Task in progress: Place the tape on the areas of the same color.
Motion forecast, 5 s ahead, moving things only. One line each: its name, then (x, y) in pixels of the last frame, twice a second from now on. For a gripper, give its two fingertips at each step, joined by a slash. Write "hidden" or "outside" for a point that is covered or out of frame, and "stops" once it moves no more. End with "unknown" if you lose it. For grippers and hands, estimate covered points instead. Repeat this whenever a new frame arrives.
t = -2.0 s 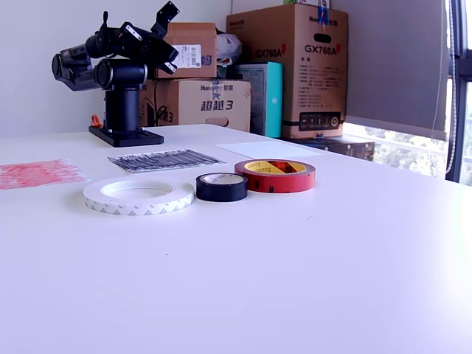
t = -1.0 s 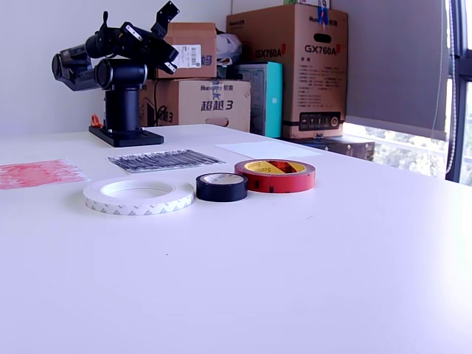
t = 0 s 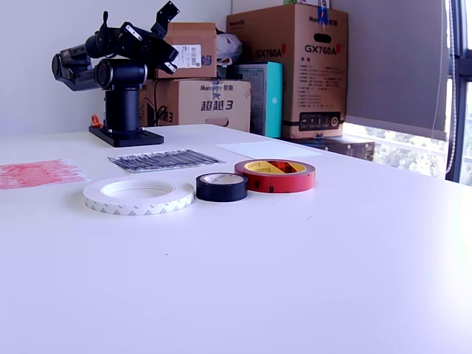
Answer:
black robot gripper: (175, 53)/(176, 55) (175, 53)/(176, 55) (175, 53)/(176, 55) (175, 52)/(176, 53) outside outside outside (240, 136)/(247, 135) (236, 145)/(249, 143) (222, 148)/(254, 145) (208, 167)/(253, 163)

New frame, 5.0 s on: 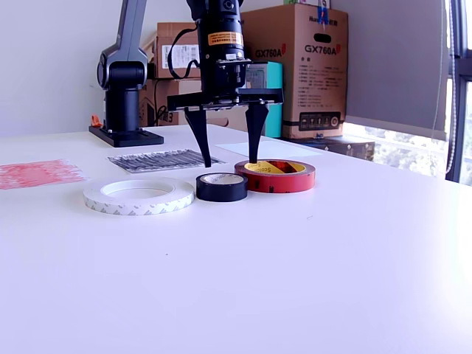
red tape roll: (275, 176) (275, 176) (275, 176) (271, 176) (268, 173) (304, 132) (251, 97) (83, 118) (67, 132) (50, 147) (36, 158)
black robot gripper: (208, 167)/(253, 163) (209, 166)/(254, 162) (211, 176)/(255, 173) (224, 179)/(247, 176) (226, 178)/(242, 176) (264, 142)/(279, 139) (206, 110)/(222, 107) (40, 122)/(56, 122) (26, 135)/(41, 135) (11, 148)/(25, 148) (0, 158)/(13, 158)

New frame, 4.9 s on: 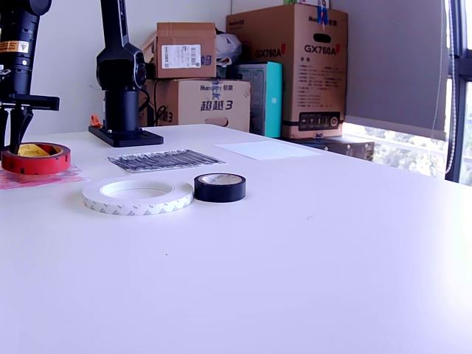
red tape roll: (36, 159) (36, 158) (36, 158) (35, 162) (34, 166) stops
black robot gripper: (0, 159)/(13, 159) (0, 158)/(13, 158) (0, 157)/(13, 157) (0, 140)/(13, 141) (0, 123)/(12, 125) (44, 102)/(80, 104) (160, 119)/(202, 117) (193, 146)/(235, 142) (202, 160)/(245, 155) (210, 170)/(254, 165) (218, 176)/(254, 172)

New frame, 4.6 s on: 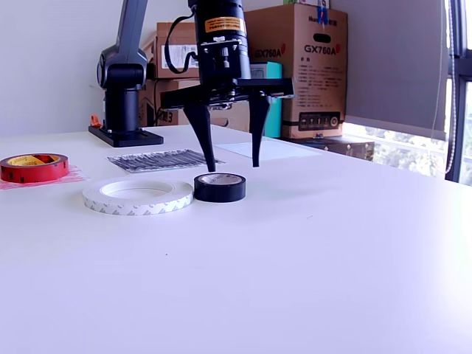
black tape roll: (220, 188) (220, 188) (220, 189) (221, 189) (241, 170) (255, 139) (209, 118) (177, 129) (168, 136) (164, 140) (160, 145)
black robot gripper: (212, 172)/(256, 167) (219, 177)/(254, 173) (226, 182)/(251, 179) (234, 187)/(249, 186) (255, 167)/(270, 166) (269, 138)/(282, 136) (220, 118)/(234, 116) (187, 129)/(198, 128) (178, 136)/(189, 134) (173, 140)/(184, 138) (169, 140)/(182, 138)

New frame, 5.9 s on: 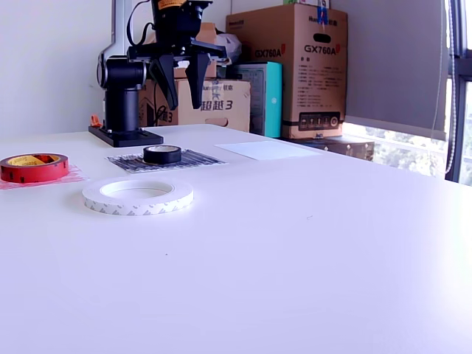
white tape roll: (138, 196) (138, 196) (138, 196) (138, 196) (138, 196) (138, 196) (138, 196) (138, 196) (138, 196) (146, 183) (159, 162)
black robot gripper: (173, 110)/(197, 108) (113, 116)/(144, 113) (72, 138)/(103, 136) (82, 159)/(109, 159) (74, 145)/(103, 145) (69, 161)/(105, 160) (63, 170)/(108, 169) (61, 178)/(113, 179) (69, 192)/(120, 191) (82, 185)/(126, 184) (97, 166)/(129, 164)

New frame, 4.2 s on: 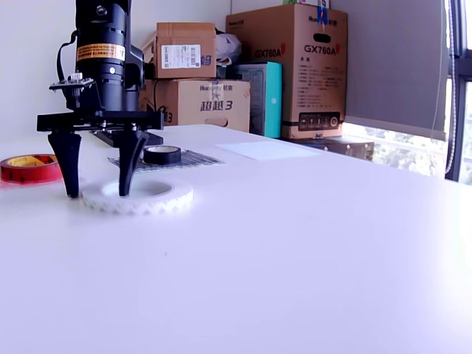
white tape roll: (138, 196) (151, 175) (164, 154) (190, 133) (272, 115) (276, 129) (271, 132) (266, 135) (266, 136) (268, 145) (268, 148)
black robot gripper: (73, 197)/(124, 195) (88, 178)/(127, 176) (103, 158)/(131, 156) (136, 139)/(154, 137) (243, 119)/(257, 117) (266, 133)/(274, 129) (263, 137)/(270, 133) (259, 141)/(265, 136) (259, 142)/(265, 137) (259, 142)/(265, 138) (255, 145)/(261, 141)

